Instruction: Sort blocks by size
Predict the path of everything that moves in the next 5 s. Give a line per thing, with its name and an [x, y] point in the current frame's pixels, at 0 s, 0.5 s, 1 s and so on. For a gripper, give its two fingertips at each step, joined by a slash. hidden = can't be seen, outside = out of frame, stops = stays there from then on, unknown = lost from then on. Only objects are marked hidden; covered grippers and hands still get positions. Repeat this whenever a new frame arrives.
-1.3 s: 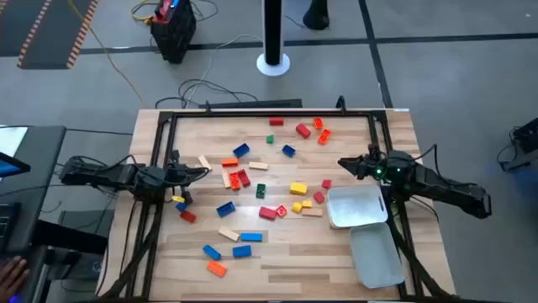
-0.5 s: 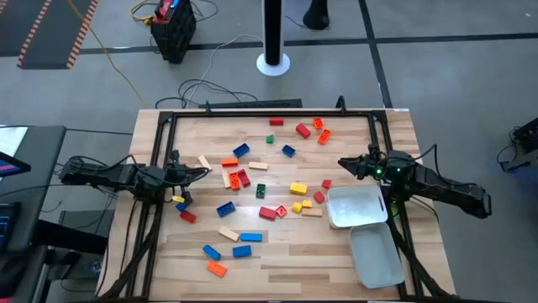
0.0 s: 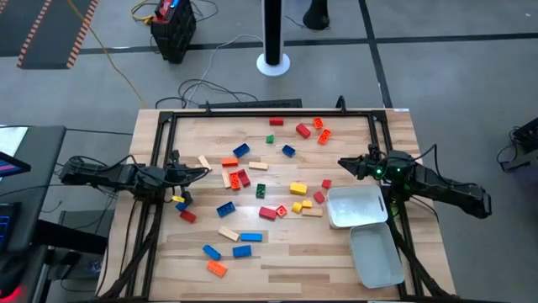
robot's left gripper: [205, 171]/[205, 171] [205, 171]/[205, 171] [206, 169]/[206, 169] [206, 167]/[206, 167] [206, 166]/[206, 166] [206, 166]/[206, 166] [206, 165]/[206, 165] [210, 168]/[212, 176] [216, 170]/[219, 180] stops
robot's right gripper: [338, 161]/[340, 159] [338, 161]/[340, 159] [338, 161]/[340, 159] [338, 161]/[340, 159] [338, 159]/[341, 156] [333, 159]/[337, 150] [311, 171]/[315, 160] [293, 179]/[298, 166] [292, 187]/[296, 174] [293, 194]/[296, 181] [294, 194]/[297, 181]

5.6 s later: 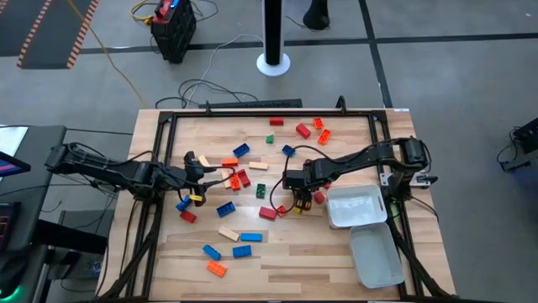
small yellow square brick: hidden hidden [307, 204] hidden hidden hidden hidden hidden hidden hidden [373, 258]
robot's right gripper: [300, 195]/[303, 184] [304, 191]/[305, 185] [324, 188]/[328, 181] [339, 203]/[348, 192] [306, 203]/[312, 191] [306, 210]/[308, 197] [308, 206]/[309, 199] [313, 200]/[314, 195] [341, 225]/[344, 221] [366, 241]/[373, 234] [320, 217]/[326, 208]

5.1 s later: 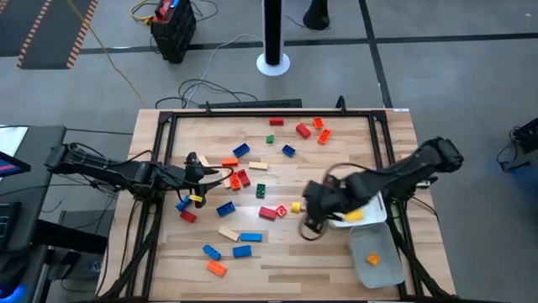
robot's right gripper: [307, 213]/[312, 202] [293, 214]/[292, 199] [296, 216]/[293, 202] [301, 211]/[289, 203] [300, 209]/[287, 202] [298, 208]/[291, 204] [299, 197]/[293, 193] [317, 220]/[315, 211] [359, 243]/[360, 233] [369, 249]/[377, 238] [323, 225]/[331, 211]

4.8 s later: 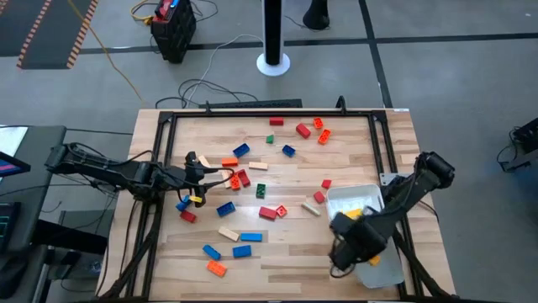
plain wooden plank: [311, 209] hidden [311, 209] [313, 209] [316, 210] [311, 208] hidden [340, 205] stops
robot's right gripper: [349, 242]/[358, 229] [301, 208]/[307, 194] [302, 206]/[305, 193] [308, 209]/[312, 196] [308, 209]/[310, 203] [302, 207]/[303, 203] [323, 192]/[325, 188] [327, 203]/[335, 192] [306, 204]/[312, 193] [312, 200]/[318, 189] [316, 200]/[322, 190]

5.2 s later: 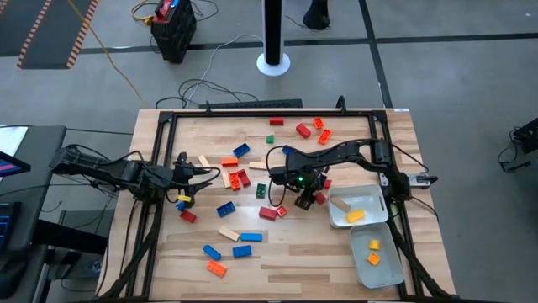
small red cube: [319, 198] [320, 198] [319, 197] hidden hidden hidden [368, 238] stops
robot's left gripper: [210, 173]/[212, 183] [212, 179]/[213, 190] [213, 181]/[213, 191] [213, 180]/[213, 190] [213, 179]/[213, 190] [214, 177]/[214, 188] [223, 182]/[224, 193] [233, 186]/[234, 197] [234, 183]/[234, 194] [229, 185]/[230, 196] [226, 187]/[227, 197]
robot's right gripper: [318, 200]/[323, 189] [316, 202]/[322, 192] [322, 204]/[326, 195] [300, 208]/[302, 201] [339, 242]/[343, 236] [368, 248]/[378, 239] [316, 220]/[323, 210] [283, 218]/[286, 206] [264, 199]/[266, 187] [256, 199]/[256, 181] [260, 198]/[261, 180]

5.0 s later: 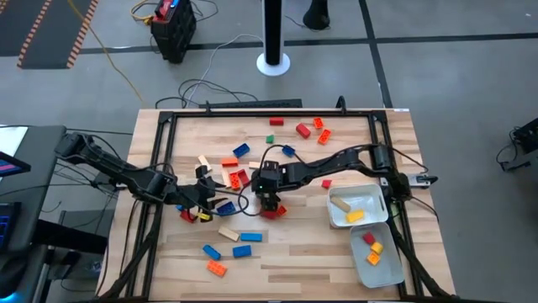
small yellow square brick: [373, 258] [373, 258] [373, 258] [373, 258] [373, 258] [373, 258] [373, 258] [373, 258] [378, 262] [383, 266] [385, 267]
robot's left gripper: [226, 187]/[227, 197] [226, 186]/[227, 197] [221, 181]/[223, 192] [216, 177]/[218, 188] [216, 177]/[218, 188] [216, 177]/[218, 188] [216, 177]/[218, 188] [217, 179]/[219, 190] stops
robot's right gripper: [260, 198]/[262, 180] [260, 194]/[261, 180] [262, 190]/[263, 177] [255, 189]/[260, 177] [254, 184]/[262, 174] [257, 186]/[263, 177] [264, 186]/[267, 180] [303, 202]/[306, 194] [356, 246]/[363, 239] [359, 248]/[369, 240] [313, 187]/[321, 177]

